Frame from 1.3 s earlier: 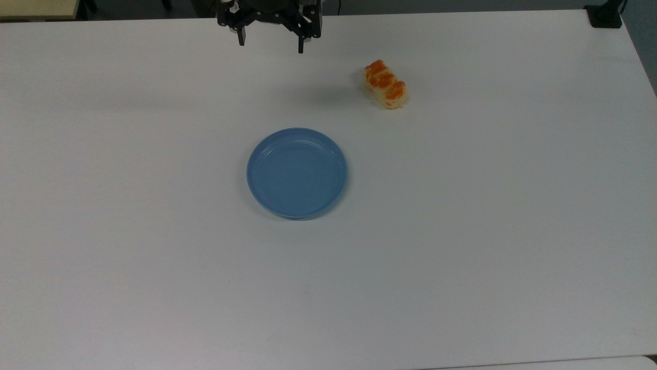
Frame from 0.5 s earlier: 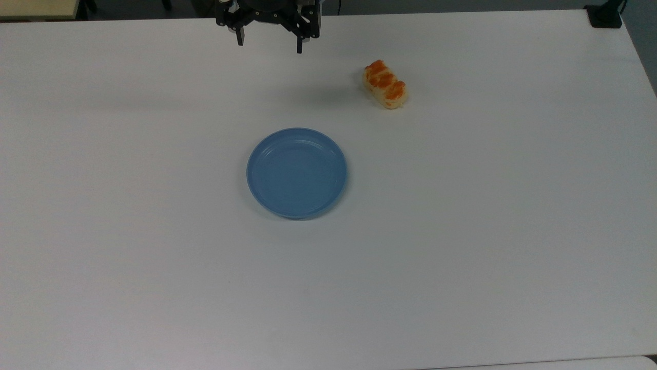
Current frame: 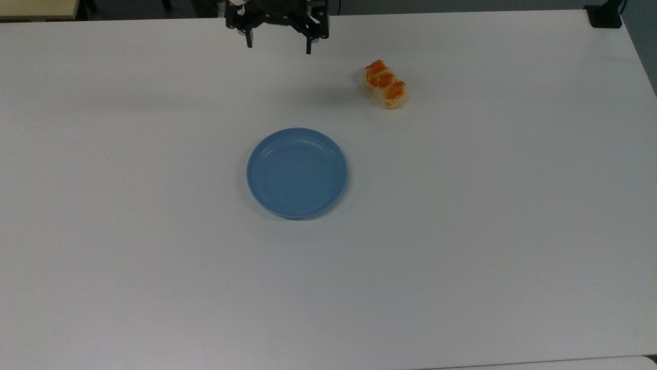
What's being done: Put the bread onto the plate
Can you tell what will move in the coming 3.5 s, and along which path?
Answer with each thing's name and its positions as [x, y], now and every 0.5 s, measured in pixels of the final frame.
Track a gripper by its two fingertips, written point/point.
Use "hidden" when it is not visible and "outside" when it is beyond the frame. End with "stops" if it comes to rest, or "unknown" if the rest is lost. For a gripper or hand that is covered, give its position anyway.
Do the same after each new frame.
golden bread roll: [386, 84] [386, 84] [386, 84] [386, 84] [386, 85] [376, 80] [298, 105] [293, 162]
gripper: [256, 45]/[308, 50] [337, 51]/[385, 46] [373, 73]/[412, 63] [373, 78]/[406, 64] [379, 80]/[394, 74] [380, 72]/[385, 70] [288, 93]/[293, 92] [285, 154]/[295, 153]

